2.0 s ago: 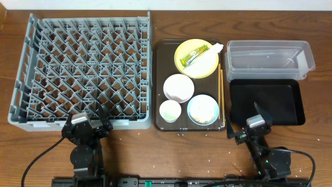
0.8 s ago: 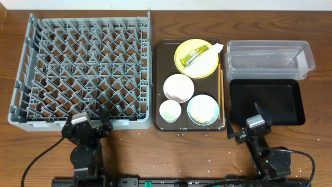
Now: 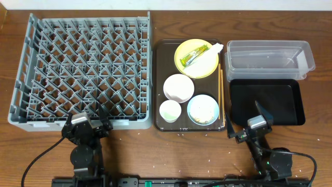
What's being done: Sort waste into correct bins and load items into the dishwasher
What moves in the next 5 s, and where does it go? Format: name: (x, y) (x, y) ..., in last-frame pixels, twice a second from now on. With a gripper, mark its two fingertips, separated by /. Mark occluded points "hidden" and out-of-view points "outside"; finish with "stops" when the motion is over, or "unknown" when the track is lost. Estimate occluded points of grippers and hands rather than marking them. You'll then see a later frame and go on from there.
green and yellow snack wrapper: (194, 55) (194, 55) (194, 55) (194, 55) (194, 55) (195, 57) (227, 35) (264, 52) hidden (262, 59) (262, 59)
white paper napkin: (203, 59) (203, 59) (203, 59) (203, 59) (203, 59) (202, 60) (238, 38) (263, 64) (261, 71) stops
robot's right gripper: (226, 113)/(254, 102) (230, 103)/(260, 91) (208, 44)/(233, 34) (184, 43)/(204, 44) (189, 55)/(208, 63) (196, 61)/(196, 61) (248, 29)/(248, 29) (262, 42)/(269, 63) (200, 69)/(220, 72) (186, 113)/(197, 111) (193, 117)/(197, 116)

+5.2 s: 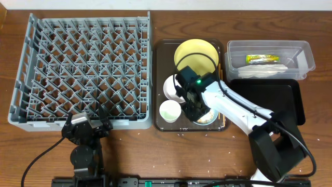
light blue bowl: (203, 110) hidden hidden hidden (234, 93) (246, 94) (256, 95) (262, 97) (259, 96) (253, 94) (227, 103)
rice and food scraps: (202, 112) hidden hidden hidden hidden hidden (253, 109) (256, 108) stops
robot's right gripper: (193, 117)/(196, 115) (186, 125)/(192, 119) (191, 120)/(192, 119) (193, 119)/(193, 119) (234, 92)/(234, 92) (248, 91)/(248, 91) (264, 90)/(264, 90) (270, 92)/(270, 92) (269, 93)/(269, 93) (255, 90)/(255, 90) (203, 105)/(203, 105)

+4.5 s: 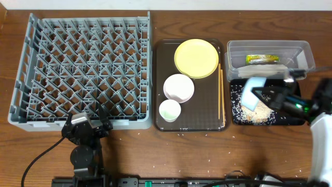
light blue bowl: (253, 94) (225, 104) (209, 111) stops
white cup: (170, 111) (170, 111) (170, 111) (170, 111) (170, 111) (171, 113) (178, 69) (162, 74) (154, 83) (150, 89) (148, 88)
robot's left gripper: (72, 113)/(98, 105) (72, 113)/(98, 105) (72, 113)/(98, 105) (72, 113)/(98, 105) (75, 114)/(102, 108) (96, 100)/(122, 101) (140, 96)/(151, 106) (147, 102)/(151, 107) (144, 95)/(149, 89) stops
robot's right gripper: (252, 90)/(252, 90) (202, 106)/(202, 106) (195, 117)/(195, 117) (189, 118)/(196, 115) (177, 105)/(187, 101) (178, 115)/(178, 115) (186, 66)/(186, 66) (167, 74)/(167, 74) (157, 82)/(157, 82) (149, 90)/(149, 90) (148, 89)/(149, 87)

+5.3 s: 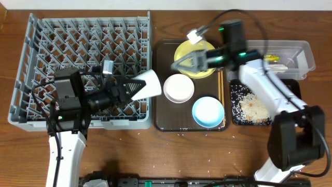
white cup: (146, 85) (125, 92) (127, 101) (134, 110) stops
robot's left gripper: (140, 89)/(144, 84) (104, 95)/(117, 85) (122, 107)/(138, 102) (121, 110)/(143, 105) (117, 95)/(144, 88) (110, 95)/(137, 85) (118, 90)/(144, 81) (160, 86)/(182, 86) (161, 83)/(179, 90) stops
robot's right gripper: (173, 65)/(176, 64) (192, 70)/(208, 69) (199, 71)/(220, 69) (201, 74)/(220, 71) (194, 76)/(209, 75) (185, 94)/(198, 93) (185, 86)/(199, 86) (230, 60)/(251, 65) (230, 63)/(252, 67) (230, 65)/(257, 70) (244, 63)/(272, 72)

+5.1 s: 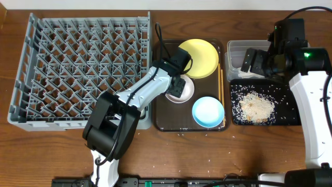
pale pink bowl: (178, 88) (179, 90) (178, 94) (178, 94) (181, 95) (183, 95) (181, 76) (130, 61) (121, 66) (112, 72) (113, 73)
robot's left gripper: (162, 84)/(176, 91) (167, 91)/(168, 91) (156, 72)/(157, 73) (159, 81)/(172, 85) (166, 94)/(176, 97) (171, 95)/(172, 95) (169, 76)/(170, 76) (104, 60)/(105, 60) (89, 64)/(90, 64) (100, 76)/(101, 76) (104, 76)/(105, 75)

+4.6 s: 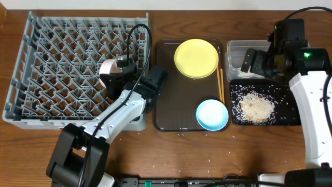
light blue bowl: (212, 115) (212, 115) (212, 115) (212, 115) (212, 115) (212, 115) (212, 115) (213, 115) (212, 110) (199, 92) (165, 64)
pale pink bowl: (110, 73) (114, 73) (118, 73) (115, 72) (114, 74) (128, 79) (127, 85) stops
robot's left gripper: (101, 76)/(101, 76) (107, 76)/(110, 76) (109, 73)/(110, 73) (108, 73)/(109, 73) (106, 73)/(107, 73) (121, 82)/(128, 85) (157, 88)/(170, 88) (193, 109)/(206, 107) (203, 113)/(203, 113) (198, 97)/(199, 97) (141, 68)/(141, 68)

